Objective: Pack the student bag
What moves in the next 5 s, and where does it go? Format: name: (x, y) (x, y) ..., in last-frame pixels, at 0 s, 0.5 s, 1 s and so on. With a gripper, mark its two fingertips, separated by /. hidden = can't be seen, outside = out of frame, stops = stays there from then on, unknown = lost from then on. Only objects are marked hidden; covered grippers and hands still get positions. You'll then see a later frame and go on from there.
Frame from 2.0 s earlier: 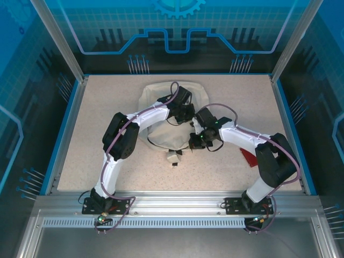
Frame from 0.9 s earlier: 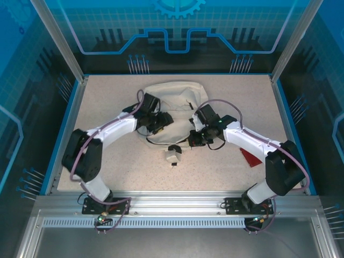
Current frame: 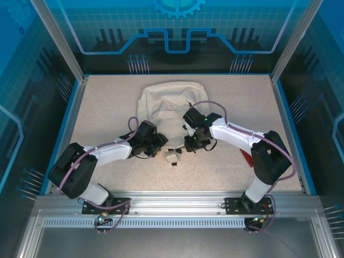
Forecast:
cream backpack: (173, 117) (173, 117) (173, 117) (173, 117) (173, 116) (169, 115) (167, 115) (167, 115) (167, 116) (160, 115) (158, 115)
robot's left gripper: (160, 149)/(166, 142) (160, 148)/(165, 143) (162, 145)/(162, 144) (161, 144)/(162, 143) (157, 142)/(158, 142) (148, 140)/(149, 139) (147, 139)/(147, 138) (145, 140)/(146, 139) (146, 141)/(147, 140) (126, 138)/(132, 132) (135, 143)/(140, 131)
robot's right gripper: (189, 149)/(194, 148) (188, 152)/(193, 149) (189, 153)/(194, 150) (191, 147)/(194, 145) (195, 144)/(195, 144) (195, 136)/(195, 136) (188, 144)/(188, 144) (179, 148)/(179, 148) (191, 140)/(191, 140) (162, 145)/(162, 145) (151, 142)/(151, 142)

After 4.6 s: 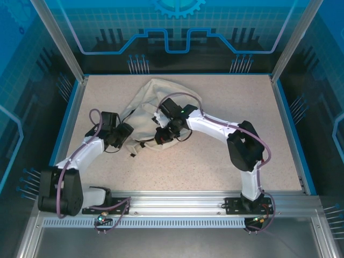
robot's left gripper: (124, 140)/(131, 131) (139, 142)/(144, 131) (146, 139)/(147, 135) (147, 139)/(147, 138) (147, 139)/(148, 138) (142, 143)/(148, 135) (153, 152)/(163, 148) (158, 150)/(164, 149) (155, 149)/(156, 149) (147, 152)/(148, 152) (141, 152)/(152, 148)
robot's right gripper: (157, 143)/(157, 143) (151, 143)/(151, 143) (154, 145)/(154, 145) (165, 145)/(165, 145) (165, 144)/(165, 144) (171, 136)/(182, 136) (177, 131)/(188, 135) (175, 132)/(185, 136) (181, 135)/(182, 135) (189, 134)/(189, 134) (177, 133)/(186, 135)

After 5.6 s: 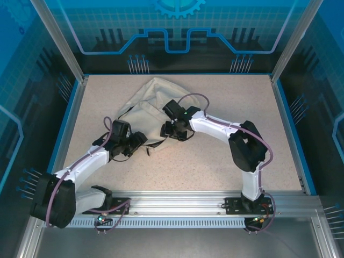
robot's left gripper: (137, 148)/(145, 140) (137, 148)/(145, 140) (140, 147)/(144, 142) (143, 146)/(145, 142) (144, 144)/(145, 143) (143, 144)/(145, 142) (143, 144)/(145, 142) (142, 144)/(144, 143) (136, 145)/(140, 139) (139, 145)/(143, 138) (141, 141)/(141, 140)
robot's right gripper: (164, 136)/(174, 138) (171, 140)/(176, 142) (176, 144)/(176, 144) (178, 145)/(178, 145) (173, 141)/(182, 140) (155, 155)/(162, 150) (154, 153)/(158, 150) (155, 154)/(158, 152) (155, 149)/(155, 149) (153, 148)/(153, 148) (163, 145)/(163, 145)

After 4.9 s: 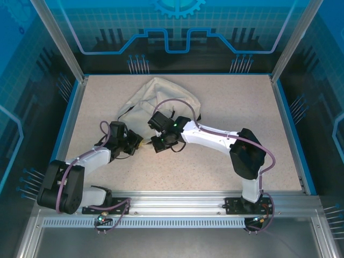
robot's left gripper: (142, 140)/(142, 140) (139, 141)/(140, 141) (140, 141)/(140, 141) (140, 142)/(140, 141) (140, 141)/(140, 141) (141, 141)/(141, 140) (142, 142)/(143, 141) (141, 142)/(142, 141) (142, 141)/(143, 141) (152, 148)/(153, 147) (151, 152)/(154, 150)
robot's right gripper: (158, 147)/(158, 147) (180, 142)/(180, 142) (152, 146)/(161, 141) (156, 149)/(160, 146) (156, 148)/(157, 148) (149, 148)/(149, 148) (164, 143)/(164, 143) (168, 144)/(168, 144) (159, 147)/(166, 145) (172, 139)/(182, 140) (172, 149)/(177, 149)

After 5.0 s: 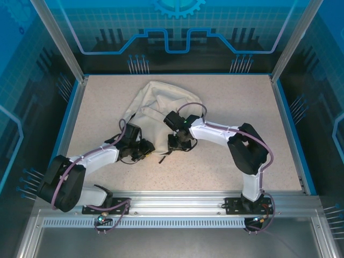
robot's left gripper: (151, 152)/(154, 150) (156, 150)/(158, 148) (153, 153)/(159, 149) (159, 157)/(166, 155) (165, 155)/(172, 156) (167, 155)/(168, 155) (162, 156)/(163, 156) (164, 157)/(164, 157) (164, 155)/(170, 156) (144, 147)/(153, 143) (141, 147)/(149, 141)
robot's right gripper: (172, 149)/(177, 150) (177, 145)/(180, 145) (175, 139)/(180, 140) (174, 146)/(178, 147) (181, 134)/(189, 138) (180, 137)/(187, 140) (185, 137)/(186, 138) (185, 136)/(190, 137) (180, 142)/(187, 143) (167, 155)/(175, 153) (164, 156)/(171, 154)

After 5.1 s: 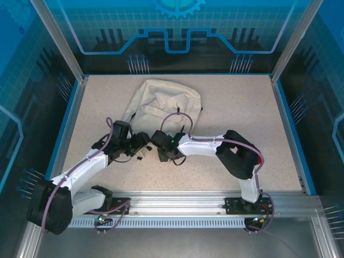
cream backpack: (162, 115) (162, 115) (162, 115) (162, 115) (161, 115) (160, 115) (159, 115) (159, 116) (161, 117) (169, 119) (176, 122)
robot's left gripper: (141, 147)/(149, 140) (143, 147)/(150, 139) (149, 143)/(151, 140) (149, 142)/(149, 142) (149, 141)/(149, 141) (142, 148)/(149, 140) (149, 148)/(153, 142) (150, 146)/(150, 146) (150, 147)/(150, 146) (146, 147)/(153, 141) (142, 135)/(153, 127)
robot's right gripper: (164, 156)/(171, 154) (167, 154)/(167, 154) (165, 153)/(165, 153) (180, 145)/(180, 145) (180, 138)/(180, 138) (172, 144)/(172, 144) (167, 147)/(167, 147) (173, 146)/(173, 146) (178, 139)/(178, 139) (191, 142)/(191, 142) (216, 140)/(224, 140)

